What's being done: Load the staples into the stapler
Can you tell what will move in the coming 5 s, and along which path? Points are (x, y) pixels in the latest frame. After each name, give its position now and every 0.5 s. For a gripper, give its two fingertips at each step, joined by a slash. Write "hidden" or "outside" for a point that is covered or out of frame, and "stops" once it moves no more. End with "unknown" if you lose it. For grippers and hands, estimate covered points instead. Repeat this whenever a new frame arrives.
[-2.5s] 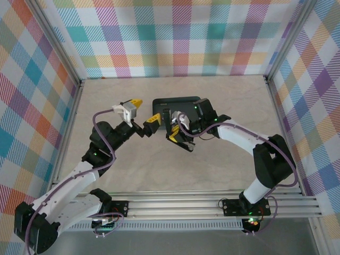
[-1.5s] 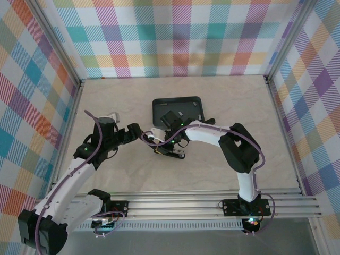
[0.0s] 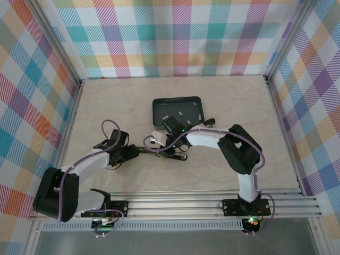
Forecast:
black stapler: (157, 153) (153, 153) (151, 153) stops
robot's left gripper: (119, 159)/(134, 153) (118, 146)/(132, 138) (109, 139)/(125, 131) (108, 137)/(124, 129) (123, 117)/(139, 113) (175, 101)/(189, 105) (201, 107)/(212, 113) (209, 117)/(219, 124) (212, 120)/(219, 125) (215, 122)/(218, 124) (217, 113)/(220, 115)
robot's right gripper: (158, 153)/(159, 151) (159, 153)/(159, 150) (150, 153)/(150, 150) (148, 156)/(149, 148) (161, 132)/(166, 125) (204, 116)/(212, 115) (227, 122)/(233, 126) (225, 124)/(231, 128) (225, 125)/(231, 128) (225, 124)/(231, 128) (226, 122)/(233, 124)

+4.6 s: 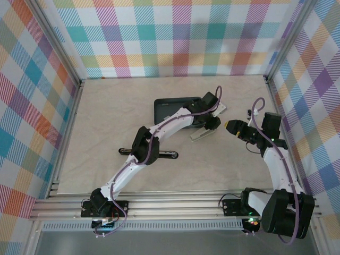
beige and black stapler: (203, 133) (198, 127) (192, 122) (192, 123) (192, 124) (192, 128) (192, 131) (192, 133) stops
robot's left gripper: (215, 122)/(217, 124) (216, 112)/(219, 115) (202, 106)/(203, 108) (203, 109)/(203, 112) (203, 111)/(203, 114) (198, 111)/(198, 121) (198, 118)/(197, 127) (197, 123)/(197, 125) (174, 120)/(174, 123) (165, 133)/(166, 135) (167, 137)/(168, 138)
robot's right gripper: (226, 124)/(231, 128) (226, 121)/(233, 123) (210, 126)/(215, 116) (201, 123)/(205, 113) (199, 125)/(200, 118) (198, 126)/(199, 120) (195, 132)/(196, 126) (195, 133)/(196, 126) (199, 132)/(200, 126) (203, 124)/(205, 118) (204, 120)/(205, 114)

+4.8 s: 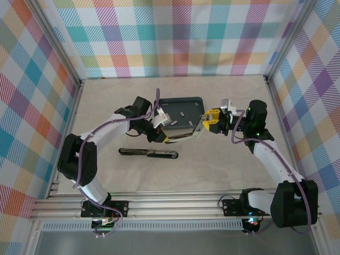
beige and black stapler: (188, 132) (191, 134) (191, 134) (192, 133) (193, 133) (193, 133) (184, 141) (180, 146) stops
robot's left gripper: (166, 137)/(167, 138) (171, 131)/(175, 137) (192, 122)/(194, 134) (197, 127)/(197, 134) (199, 131)/(199, 131) (192, 133)/(192, 135) (188, 141)/(188, 143) (185, 145)/(185, 147) (189, 140)/(190, 150) (169, 112)/(176, 119) (145, 116)/(155, 118)
robot's right gripper: (204, 122)/(205, 115) (205, 121)/(206, 114) (205, 121)/(206, 115) (205, 121)/(206, 114) (205, 121)/(208, 113) (221, 111)/(230, 109) (228, 114)/(239, 118) (228, 115)/(239, 120) (227, 116)/(237, 120) (209, 115)/(217, 114) (187, 107)/(193, 105)

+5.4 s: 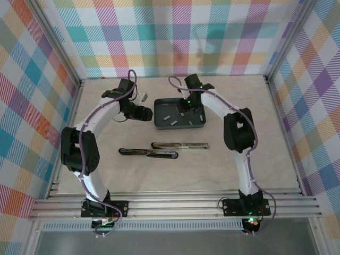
robot's right gripper: (180, 109)/(186, 107) (180, 112)/(185, 110) (178, 113)/(182, 111) (179, 113)/(181, 112) (178, 113)/(179, 113) (178, 111)/(179, 111) (177, 117)/(178, 117) (178, 116)/(181, 116) (181, 114)/(183, 114) (188, 112)/(191, 112) (182, 112)/(183, 112)

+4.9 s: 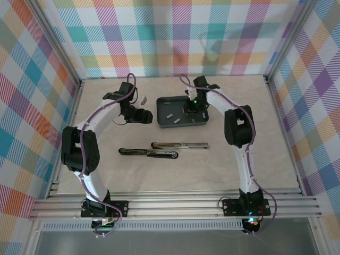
dark grey tray: (182, 112) (182, 112) (182, 112) (182, 112) (188, 112) (196, 112) stops
silver staple strip: (169, 116) (169, 116) (169, 116) (169, 116) (174, 116) (182, 117) (183, 117) (183, 117) (183, 117) (183, 117) (184, 121)
silver staple strip: (186, 114) (180, 116) (177, 117) (177, 117) (181, 117) (189, 118) (190, 118) (190, 118) hidden hidden hidden
robot's left gripper: (139, 121)/(150, 121) (139, 121)/(150, 121) (141, 119)/(151, 119) (149, 115)/(159, 112) (160, 109)/(170, 106) (171, 109)/(181, 107) (151, 102)/(161, 100) (149, 107)/(159, 104) stops
robot's right gripper: (184, 112)/(186, 112) (176, 111)/(179, 111) (179, 107)/(183, 106) (175, 107)/(179, 104) (186, 103)/(191, 100) (189, 106)/(192, 101) (185, 114)/(185, 108) (183, 118)/(182, 112) (182, 119)/(181, 113) (182, 119)/(181, 114) (182, 119)/(182, 116)

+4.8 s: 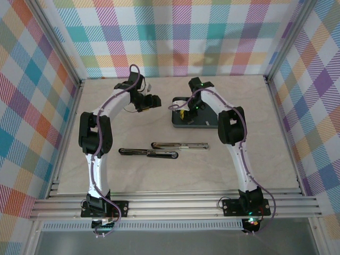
silver staple strip: (183, 117) (185, 127) (188, 137) (190, 147) (188, 159) (186, 165) (186, 167) (187, 168) stops
robot's left gripper: (149, 109)/(159, 106) (148, 109)/(158, 106) (144, 112)/(154, 109) (139, 123)/(150, 121) (137, 126)/(148, 125) (137, 127)/(148, 125) (137, 126)/(148, 125) (137, 128)/(148, 126) stops
robot's right gripper: (182, 119)/(182, 116) (182, 116)/(181, 113) (185, 118)/(185, 115) (188, 145)/(190, 143) (188, 161)/(189, 159) (187, 163)/(188, 161) (185, 165)/(187, 163) (183, 164)/(188, 160) (187, 166)/(192, 163) (185, 166)/(190, 163) (185, 165)/(189, 163)

